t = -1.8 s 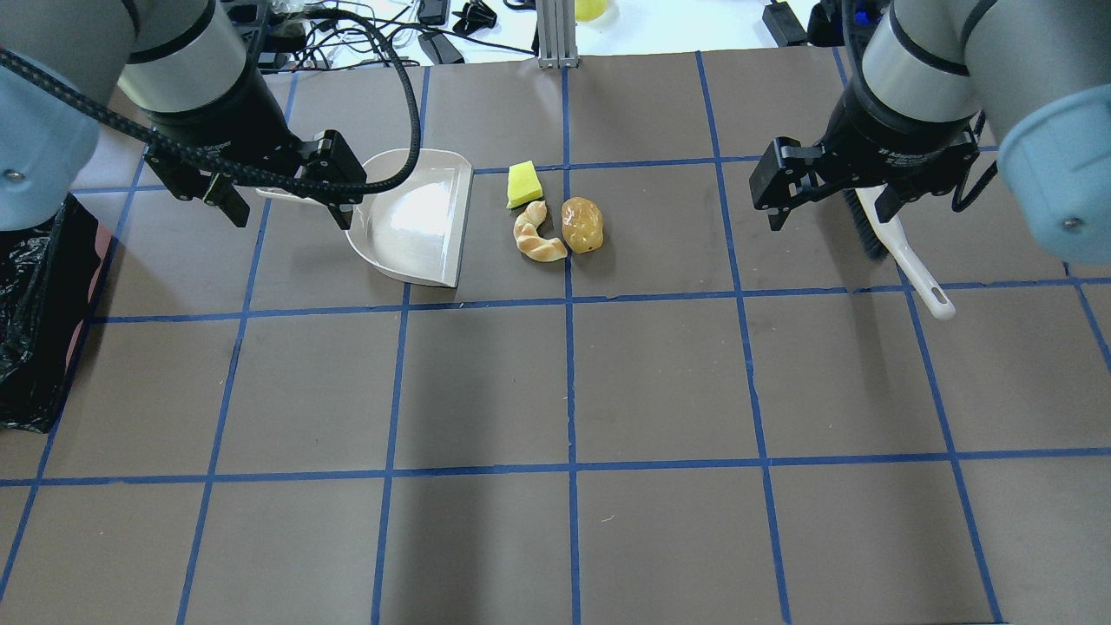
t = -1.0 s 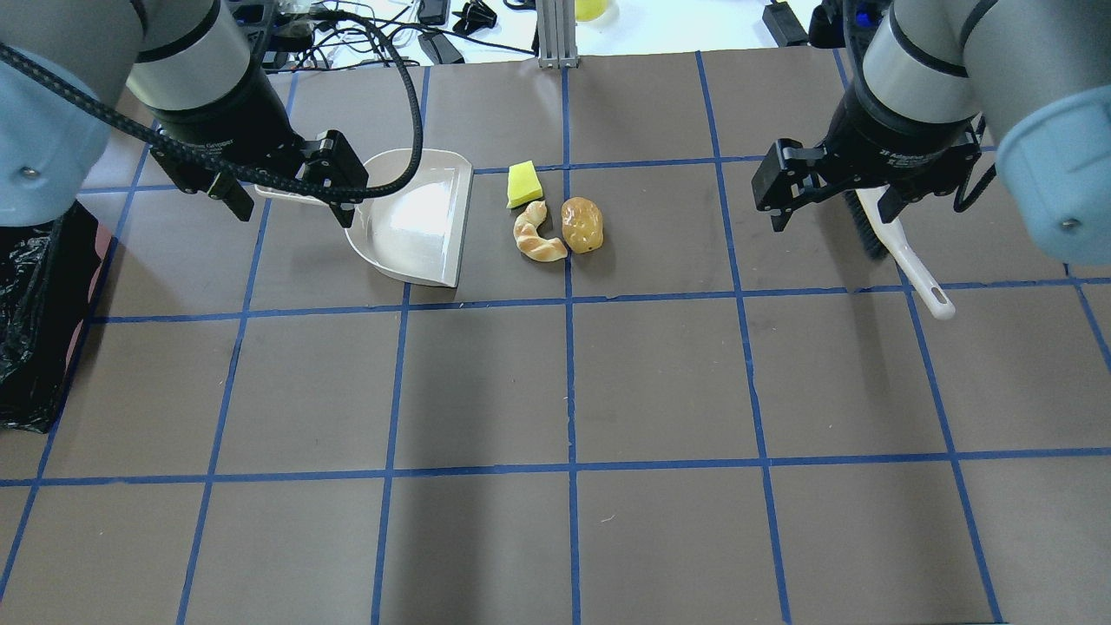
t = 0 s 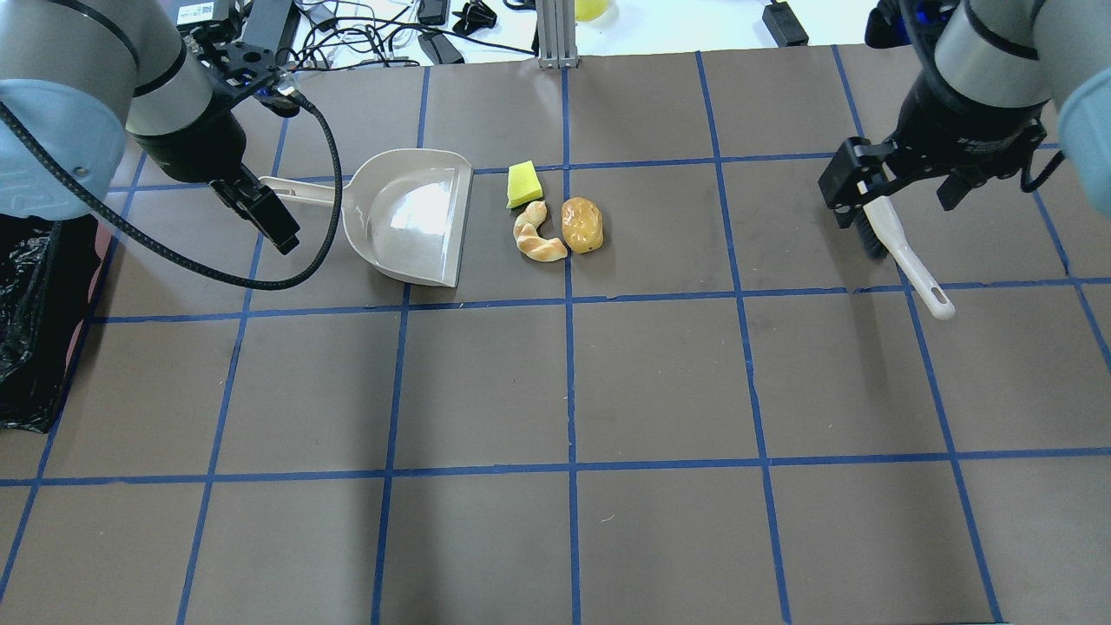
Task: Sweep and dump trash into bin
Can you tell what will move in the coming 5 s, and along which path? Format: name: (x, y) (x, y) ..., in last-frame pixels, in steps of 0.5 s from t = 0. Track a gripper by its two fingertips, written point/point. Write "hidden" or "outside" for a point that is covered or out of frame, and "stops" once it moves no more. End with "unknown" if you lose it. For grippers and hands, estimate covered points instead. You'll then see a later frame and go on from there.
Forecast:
white hand brush with black bristles: (887, 227) (887, 227) (887, 227) (887, 227) (887, 227) (887, 227) (887, 227) (870, 215) (850, 203) (789, 215) (729, 226)
robot's left gripper: (244, 208)/(290, 252) (259, 195)/(279, 248) (286, 171)/(286, 227) (292, 150)/(280, 201) (281, 176)/(269, 223) (278, 166)/(269, 212) (282, 164)/(277, 208) (286, 176)/(283, 217) (289, 186)/(286, 219) (290, 192)/(288, 210) (291, 193)/(289, 210)
robot's right gripper: (855, 218)/(950, 200) (933, 221)/(1019, 199) (947, 227)/(1021, 208) (919, 260)/(985, 243) (900, 284)/(962, 268) (893, 294)/(950, 281) (904, 297)/(930, 292) (907, 286)/(925, 283) (869, 271)/(888, 269) (809, 283)/(827, 281) (746, 291)/(765, 289)

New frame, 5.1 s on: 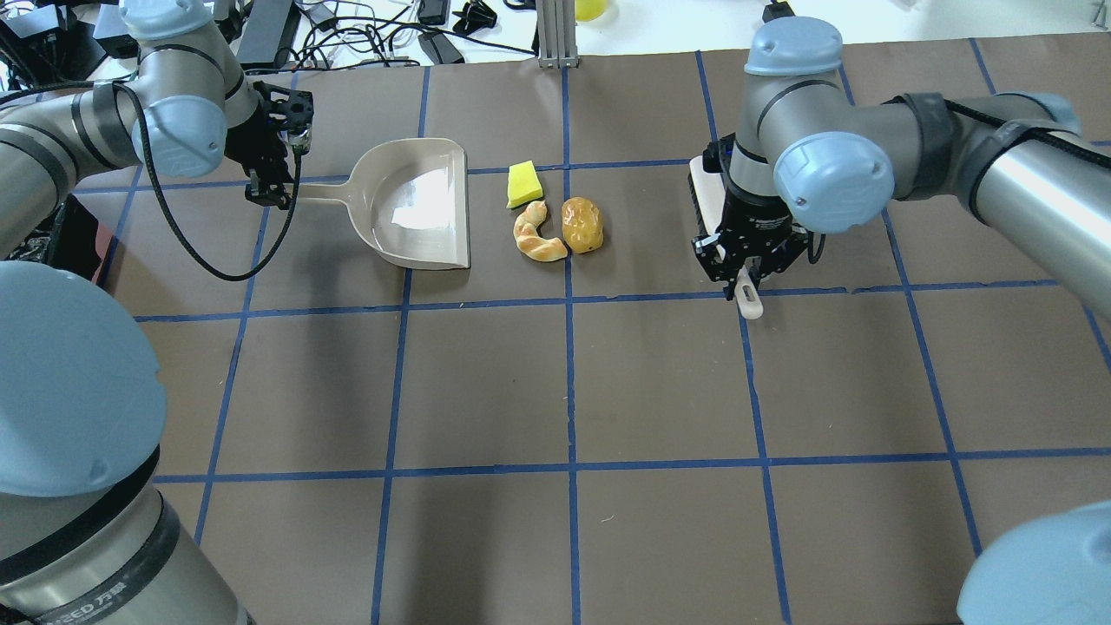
white hand brush with black bristles: (719, 227) (680, 234) (641, 240) (601, 246) (534, 240) (465, 235) (412, 236) (400, 226) (447, 202) (488, 182) (506, 179)
croissant: (536, 234) (536, 234) (536, 234) (536, 234) hidden hidden (447, 240) stops
brown potato: (581, 224) (579, 223) (577, 223) (575, 222) hidden hidden hidden hidden hidden (413, 193) (413, 193)
robot's right gripper: (734, 294)/(753, 292) (678, 308)/(697, 307) (630, 312)/(649, 313) (593, 314)/(612, 315) (531, 308)/(549, 311) (454, 297)/(473, 302) (378, 298)/(396, 305) (375, 290)/(394, 297) (457, 266)/(476, 269) (518, 249)/(537, 249) (521, 245)/(538, 245)

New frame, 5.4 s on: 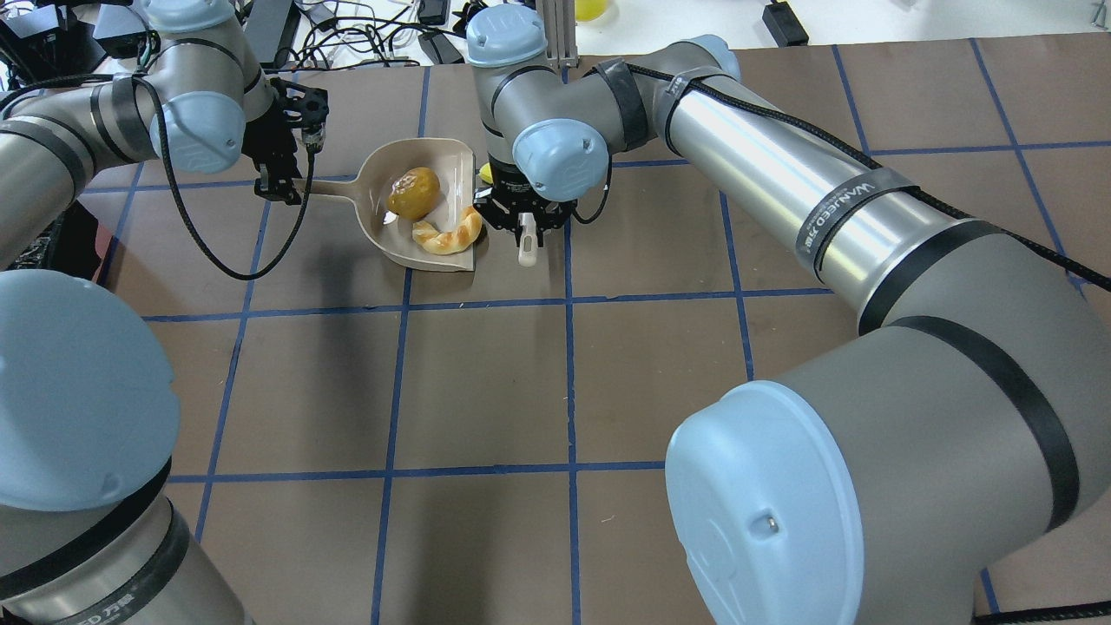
beige dustpan: (408, 205) (408, 205) (408, 205) (408, 205) (407, 205) (406, 205) (403, 205) (384, 199) (362, 193) (298, 198) (199, 191)
white hand brush with black bristles: (519, 177) (530, 165) (515, 168) (478, 190) (447, 207) (427, 219) (449, 227) (538, 189) (631, 150) (751, 162) (809, 173)
yellow sponge piece: (498, 174) (498, 174) (488, 173) hidden hidden hidden hidden hidden (392, 167) (329, 170) (230, 162)
croissant: (448, 234) (448, 234) (447, 234) (440, 237) (434, 240) hidden (413, 236) (396, 235) (376, 235) (310, 242) (207, 239)
brown potato: (413, 193) (413, 193) (413, 193) (412, 193) (411, 193) hidden (403, 196) (386, 192) (367, 188) (304, 193) (202, 186)
robot's left gripper: (298, 188)/(296, 206) (297, 188)/(295, 206) (297, 188)/(296, 206) (297, 188)/(296, 206) (297, 188)/(295, 206) (296, 187)/(294, 205) (295, 188)/(293, 205) (295, 186)/(293, 203) (251, 181)/(248, 199) (163, 181)/(158, 200) outside
robot's right gripper: (527, 238)/(545, 238) (530, 221)/(546, 222) (517, 229)/(534, 230) (475, 253)/(492, 255) (427, 276)/(444, 278) (424, 282)/(442, 284) (454, 294)/(472, 296) (519, 258)/(538, 261) (626, 230)/(647, 230) (780, 234)/(802, 234) (846, 245)/(867, 244)

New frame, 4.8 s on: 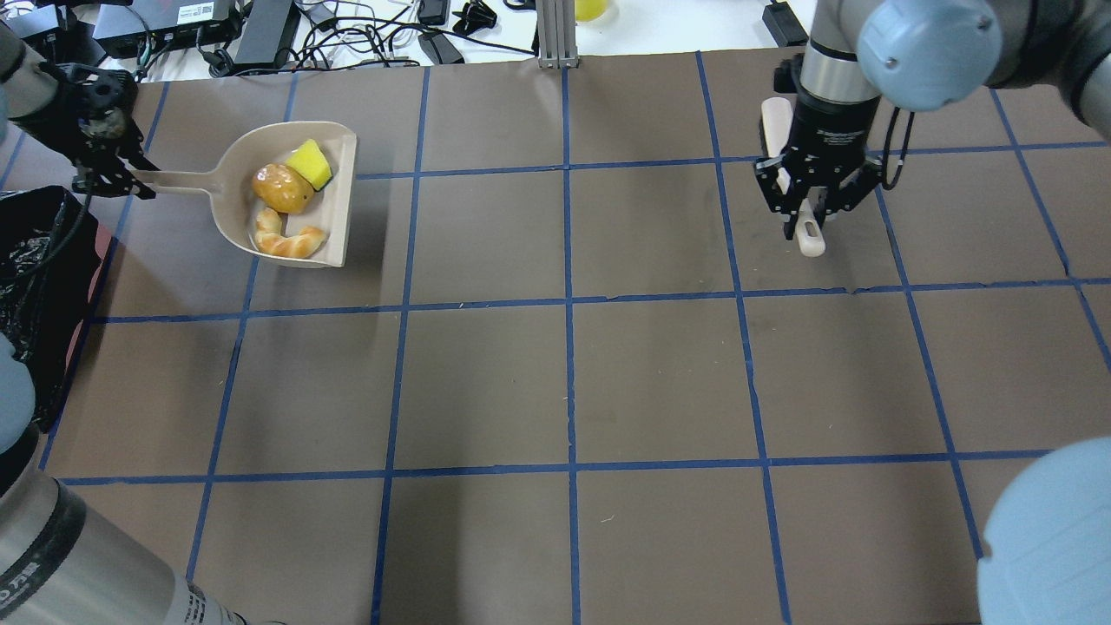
beige dustpan: (274, 193) (78, 188) hidden hidden hidden hidden hidden hidden hidden hidden hidden
white hand brush with black bristles: (788, 167) (842, 182) (873, 199) (888, 210) (887, 218) (882, 227) stops
yellow sponge piece: (307, 165) (108, 157) hidden hidden hidden hidden hidden hidden hidden hidden hidden
croissant: (286, 238) (81, 241) hidden hidden hidden hidden hidden hidden hidden hidden hidden
brown potato: (281, 187) (76, 184) hidden hidden hidden hidden hidden hidden hidden hidden hidden
robot's left gripper: (61, 176)/(56, 196) outside outside outside outside outside outside outside outside outside outside
robot's right gripper: (831, 241)/(853, 241) (861, 252)/(882, 250) (899, 262)/(919, 260) (904, 278)/(924, 276) (901, 279)/(922, 277) (893, 270)/(940, 266) (895, 208)/(975, 200) (799, 168)/(883, 155) (755, 164)/(841, 151) (739, 170)/(826, 154) (745, 173)/(834, 157)

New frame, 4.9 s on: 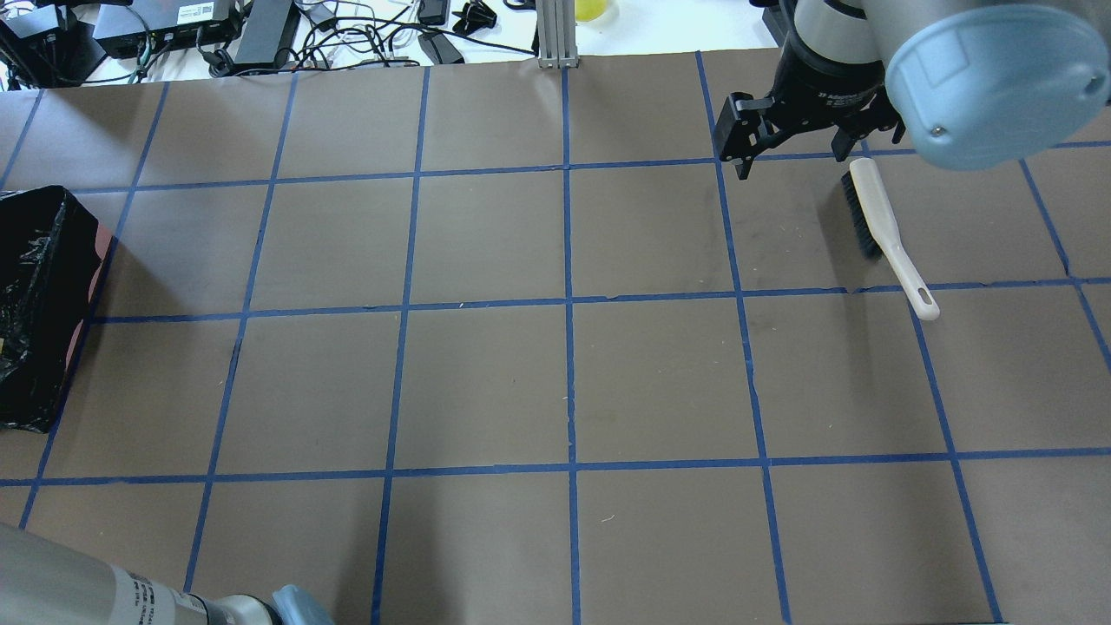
beige dustpan: hidden hidden hidden (59, 147) (164, 112) (303, 133) (388, 162) (404, 187) (396, 208) stops
robot's left gripper: outside outside outside outside (6, 84)/(1, 107) (171, 117)/(169, 136) (281, 151)/(280, 169) (302, 162)/(298, 180) (287, 183)/(283, 200) stops
robot's right gripper: (743, 171)/(833, 155) (742, 219)/(833, 205) (743, 247)/(833, 234) (744, 234)/(834, 220) (746, 228)/(838, 214) (749, 236)/(841, 222) (752, 253)/(844, 239) (752, 257)/(844, 243) stops

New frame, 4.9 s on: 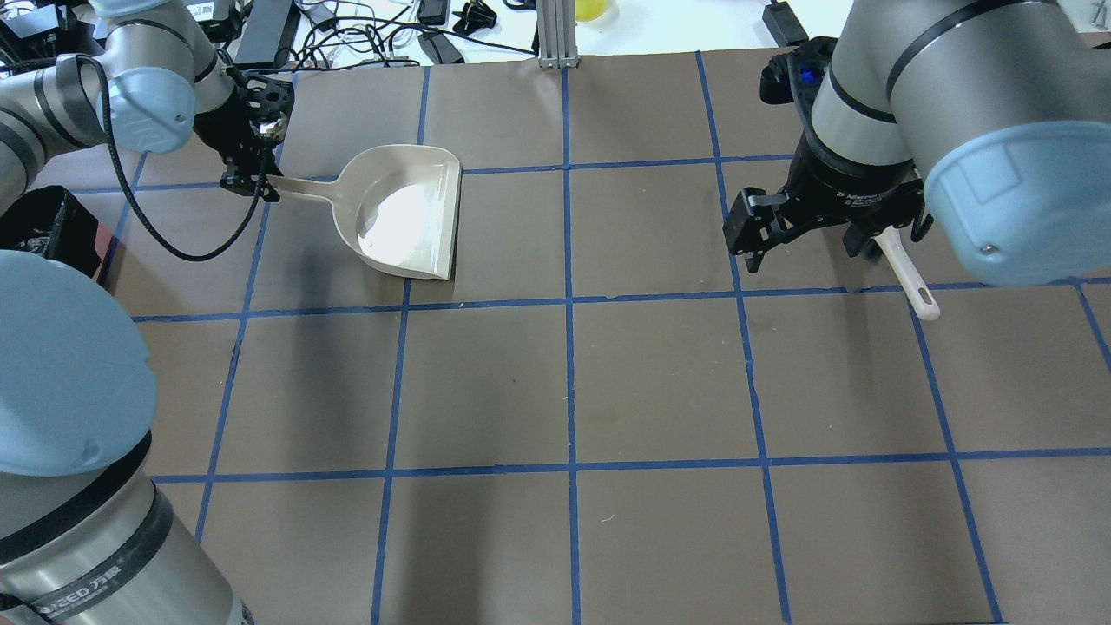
robot's left gripper: (279, 186)/(275, 203) (284, 182)/(279, 206) (282, 171)/(276, 201) (272, 156)/(277, 188) (282, 155)/(314, 188) (261, 166)/(330, 193) (235, 188)/(322, 207) (219, 205)/(309, 223) stops

